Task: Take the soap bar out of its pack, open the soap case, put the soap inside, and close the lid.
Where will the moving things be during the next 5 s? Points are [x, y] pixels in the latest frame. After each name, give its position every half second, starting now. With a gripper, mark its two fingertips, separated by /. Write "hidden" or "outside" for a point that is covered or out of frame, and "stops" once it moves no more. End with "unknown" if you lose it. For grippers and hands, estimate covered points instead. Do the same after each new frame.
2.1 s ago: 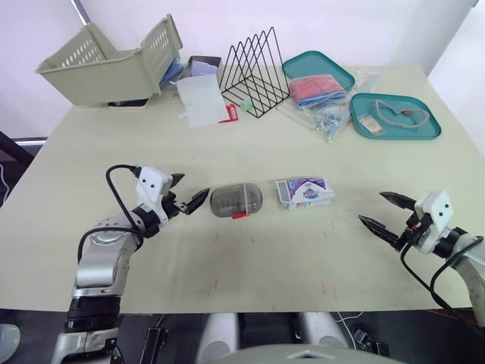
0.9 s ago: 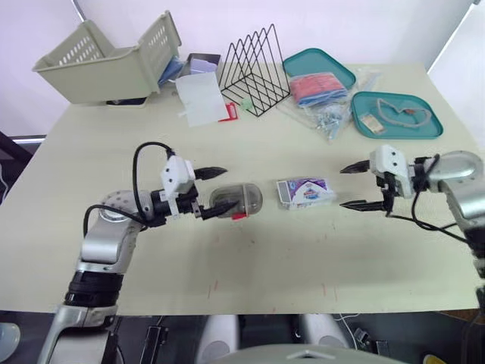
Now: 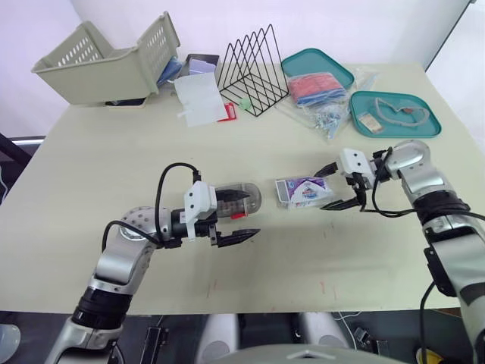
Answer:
purple and white soap pack: [305, 193] [299, 197] [321, 195] [339, 194] [366, 179] [391, 165] [395, 167] [399, 169] [404, 171] stops
green soap bar: hidden [286, 202] [303, 198] [315, 199] [319, 199] stops
left gripper: [251, 195]/[261, 230] [249, 193]/[259, 228] [246, 191]/[257, 226] [245, 190]/[256, 224] [249, 193]/[260, 227] [254, 195]/[263, 231] [257, 193]/[265, 230] [259, 191]/[267, 229] [255, 186]/[261, 223] [239, 177]/[242, 213] [237, 182]/[238, 216]
right gripper: [314, 176]/[320, 208] [319, 184]/[321, 191] [344, 184]/[345, 192] [364, 184]/[365, 191] [389, 177]/[388, 184] [409, 172]/[406, 176] [402, 175]/[400, 179] [399, 169]/[391, 177] [396, 153]/[374, 180] [359, 210]/[356, 250] [356, 213]/[354, 252]

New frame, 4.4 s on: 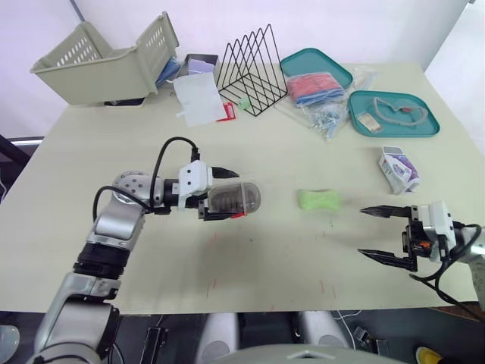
translucent gray soap case body: [230, 200] [230, 200] [230, 200] [236, 194] [244, 187] [254, 185] [265, 187] [275, 189] stops
clear soap case lid: [253, 198] [253, 198] [253, 198] [261, 192] [270, 184] [281, 183] [293, 186] [305, 188] [311, 187] [353, 190] [376, 190]
gray slotted soap tray: [235, 201] [235, 201] [235, 201] [242, 195] [251, 188] [261, 186] [272, 188] [283, 190] stops
left gripper: [239, 176]/[242, 212] [237, 181]/[239, 215] [235, 186]/[236, 218] [240, 181]/[241, 213] [248, 173]/[248, 206] [257, 170]/[257, 205] [268, 171]/[268, 207] [279, 171]/[279, 210] [282, 170]/[282, 209] [278, 172]/[278, 209] [278, 172]/[279, 210]
right gripper: [359, 210]/[357, 249] [357, 212]/[354, 251] [354, 214]/[351, 253] [349, 204]/[346, 240] [344, 191]/[339, 224] [333, 186]/[330, 212] [318, 185]/[318, 202] [303, 185]/[307, 193] [304, 183]/[308, 189] [345, 186]/[350, 192] [365, 187]/[371, 191]

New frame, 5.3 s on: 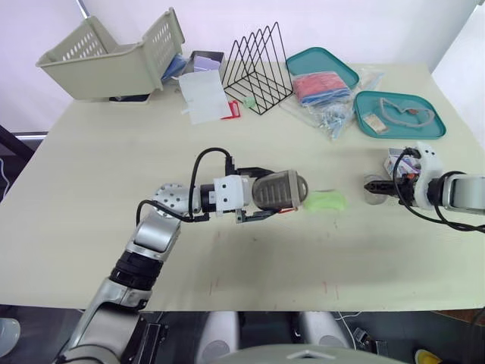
translucent gray soap case body: [276, 190] [273, 187] [271, 188] [265, 188] [266, 190] [261, 193] [248, 193] [234, 193] stops
gray slotted soap tray: [281, 190] [278, 187] [277, 189] [270, 189] [272, 193] [277, 196] stops
left gripper: [277, 174]/[278, 211] [273, 170]/[275, 206] [272, 172]/[273, 207] [268, 174]/[266, 205] [269, 178]/[265, 205] [264, 180]/[259, 208] [253, 180]/[246, 208] [242, 180]/[233, 209] [243, 186]/[244, 219] [240, 194]/[249, 231] [223, 209]/[229, 250]
right gripper: [363, 186]/[369, 191] [355, 182]/[350, 207] [348, 192]/[340, 229] [346, 206]/[340, 246] [348, 214]/[341, 251] [349, 215]/[342, 252] [349, 215]/[343, 252] [349, 215]/[343, 251] [334, 197]/[331, 232] [320, 185]/[321, 216] [312, 187]/[313, 210]

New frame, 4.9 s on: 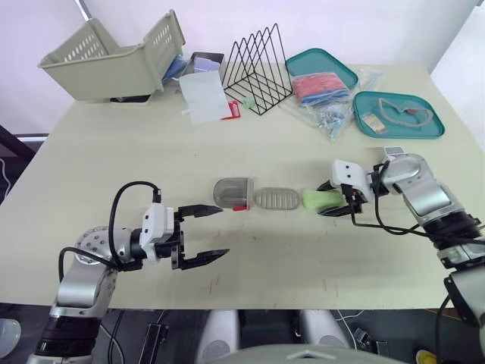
green soap bar: [322, 199] [299, 187] [288, 190] [280, 198] stops
left gripper: [224, 209]/[230, 249] [222, 210]/[228, 250] [222, 205]/[230, 244] [223, 198]/[233, 236] [229, 173]/[230, 208] [235, 175]/[230, 206] [236, 178]/[232, 209] stops
right gripper: [316, 190]/[318, 213] [294, 178]/[294, 199] [293, 167]/[289, 192] [296, 157]/[289, 188] [332, 202]/[321, 235] [340, 211]/[329, 244] [330, 207]/[321, 239] [311, 198]/[306, 230] [292, 190]/[292, 221] [282, 186]/[283, 216] [280, 184]/[281, 214]

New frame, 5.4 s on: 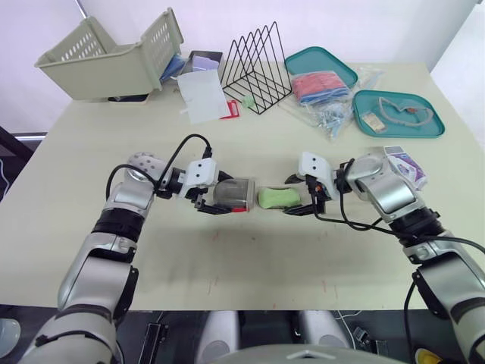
green soap bar: [280, 198] [282, 198] [284, 198] [286, 195] [280, 190] [274, 191] [269, 193] [269, 192] [272, 191] [279, 190] [283, 189]
translucent gray soap case body: [234, 193] [236, 193] [237, 193] [246, 193] [259, 191] [264, 192] [264, 193] [264, 193] [268, 191] [273, 190] [277, 190]
gray slotted soap tray: [280, 199] [282, 199] [284, 199] [286, 197] [280, 192] [275, 192] [270, 195] [269, 194] [273, 192] [280, 191] [284, 191]
left gripper: [235, 180]/[232, 211] [236, 179]/[234, 210] [238, 179]/[235, 210] [247, 178]/[245, 209] [261, 177]/[259, 207] [266, 178]/[263, 208] [266, 179]/[264, 209] [266, 178]/[264, 209] [269, 177]/[267, 208] [274, 175]/[273, 208] [278, 174]/[277, 208]
right gripper: [284, 183]/[283, 212] [286, 185]/[285, 211] [288, 188]/[288, 211] [290, 186]/[289, 208] [285, 180]/[283, 203] [291, 175]/[289, 203] [298, 181]/[296, 201] [290, 198]/[289, 201] [313, 201]/[306, 211] [311, 199]/[310, 207] [292, 196]/[299, 200]

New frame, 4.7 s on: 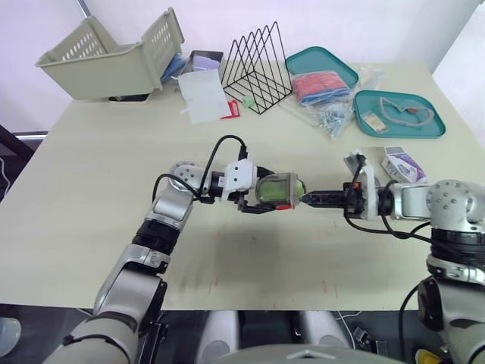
green soap bar: [282, 190] [283, 189] [285, 189] [286, 189] [286, 188] [291, 189] [314, 186] stops
translucent gray soap case body: [276, 190] [278, 190] [279, 189] [280, 189] [282, 188] [286, 189] [309, 188] [317, 191] [313, 189] stops
gray slotted soap tray: [283, 191] [284, 191] [286, 190] [287, 190] [288, 190] [293, 190] [315, 187] stops
left gripper: [277, 174]/[276, 208] [278, 174]/[278, 207] [280, 174]/[279, 207] [281, 174]/[280, 207] [282, 172]/[282, 206] [276, 171]/[274, 205] [281, 166]/[282, 200] [297, 162]/[302, 196] [314, 169]/[318, 203] [316, 171]/[319, 203] [318, 174]/[322, 196]
right gripper: [299, 198]/[305, 201] [287, 194]/[295, 199] [276, 191]/[285, 198] [276, 193]/[284, 198] [278, 193]/[285, 197] [284, 196]/[290, 200] [309, 197]/[311, 191] [323, 201]/[318, 187] [319, 198]/[315, 184] stops

